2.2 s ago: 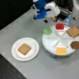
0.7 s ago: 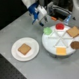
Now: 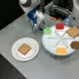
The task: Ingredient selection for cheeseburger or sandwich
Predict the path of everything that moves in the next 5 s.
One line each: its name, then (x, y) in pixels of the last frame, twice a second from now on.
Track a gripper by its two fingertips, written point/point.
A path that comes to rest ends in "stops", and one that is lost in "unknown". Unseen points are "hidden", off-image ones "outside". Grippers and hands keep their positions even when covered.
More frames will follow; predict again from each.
green lettuce leaf: (48, 31) (48, 31) (48, 31) (48, 31) (48, 31) (48, 31) (48, 30) (47, 29) (45, 26) (41, 25) (36, 25)
gripper: (43, 31)/(45, 27) (43, 31)/(45, 27) (44, 32)/(46, 28) (44, 32)/(47, 28) (44, 32)/(47, 28) (45, 31)/(46, 30) (45, 30)/(45, 30) (44, 29)/(44, 29) (42, 26)/(42, 26) (38, 24)/(38, 23) (33, 24)/(33, 23)

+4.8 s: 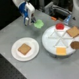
green lettuce leaf: (39, 24) (31, 27) (23, 34) (20, 36) (20, 39) (20, 42) (21, 44) (22, 45) (22, 46) (22, 46) (23, 47)
gripper: (36, 23)/(36, 23) (28, 26)/(28, 26) (20, 33)/(20, 33) (17, 36)/(17, 36) (17, 39)/(17, 39) (18, 42)/(18, 42) (18, 43)/(18, 43) (19, 44)/(20, 44) (20, 45)/(20, 45) (20, 46)/(20, 46) (20, 46)/(20, 46)

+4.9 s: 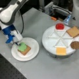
green lettuce leaf: (22, 47) (23, 48) (24, 49) stops
gripper: (20, 46)/(20, 46) (20, 46)/(20, 46) (18, 46)/(21, 46) (17, 45)/(21, 45) (17, 40)/(22, 40) (21, 35)/(26, 36) (31, 31)/(38, 33) (41, 29)/(50, 32) (47, 28)/(56, 32) (52, 28)/(62, 32) (53, 29)/(62, 33)

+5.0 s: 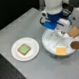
gripper: (53, 29)/(62, 33) (54, 31)/(63, 35) (55, 33)/(65, 37) (55, 33)/(64, 38) (55, 34)/(64, 38) (55, 34)/(64, 39) (56, 34)/(65, 39) (56, 35)/(65, 39) (56, 35)/(66, 40) (56, 36)/(66, 40) (56, 36)/(66, 40)

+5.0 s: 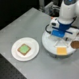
red tomato slice: hidden hidden hidden hidden hidden (50, 29) (48, 31) (48, 31) stops
brown burger patty: (76, 45) (76, 44) (77, 43) (77, 40) (77, 38) (76, 36) (75, 34) (74, 33) stops
yellow cheese slice: (62, 51) (63, 51) (65, 51) (68, 51) (70, 49) (73, 48) (74, 46) (75, 45) stops
gripper: (56, 36)/(66, 40) (55, 37)/(66, 40) (55, 38)/(66, 40) (55, 38)/(66, 39) (55, 39)/(66, 38) (56, 40)/(66, 37) (55, 41)/(64, 37) (55, 42)/(64, 37) (55, 42)/(64, 37) (55, 41)/(64, 37) (56, 39)/(65, 35)

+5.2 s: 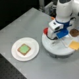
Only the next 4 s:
gripper: (56, 39)/(65, 35) (57, 36)/(66, 33) (57, 33)/(67, 30) (54, 29)/(66, 28) (53, 25)/(65, 27) (51, 24)/(63, 27) (47, 23)/(57, 25) (42, 21)/(50, 22) (40, 19)/(48, 19)

